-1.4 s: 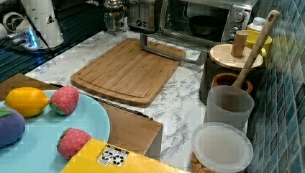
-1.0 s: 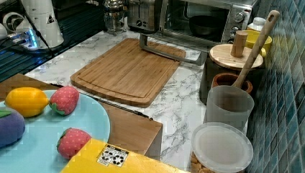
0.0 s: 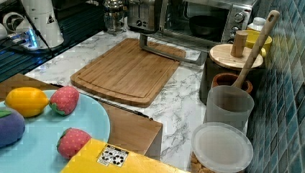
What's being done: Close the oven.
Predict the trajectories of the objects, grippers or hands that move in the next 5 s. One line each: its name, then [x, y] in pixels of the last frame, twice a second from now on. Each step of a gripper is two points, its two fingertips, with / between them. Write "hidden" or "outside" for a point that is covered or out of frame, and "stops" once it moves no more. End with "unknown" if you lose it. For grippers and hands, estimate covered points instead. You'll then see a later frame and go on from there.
toaster oven door: [177, 45] [177, 45] [177, 45] [177, 45] [177, 45] [177, 45] [178, 45] [178, 43] [179, 41] [183, 30] [187, 23]
robot gripper: outside outside [153, 40]/[165, 44] [151, 48]/[163, 52] [151, 50]/[163, 53] [152, 49]/[164, 51] [154, 48]/[165, 49] [157, 47]/[167, 48] [159, 46]/[168, 47] [173, 29]/[178, 30] [181, 19]/[185, 19]

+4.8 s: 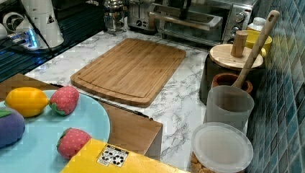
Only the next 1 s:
toaster oven door: [186, 24] [189, 23] [193, 21]

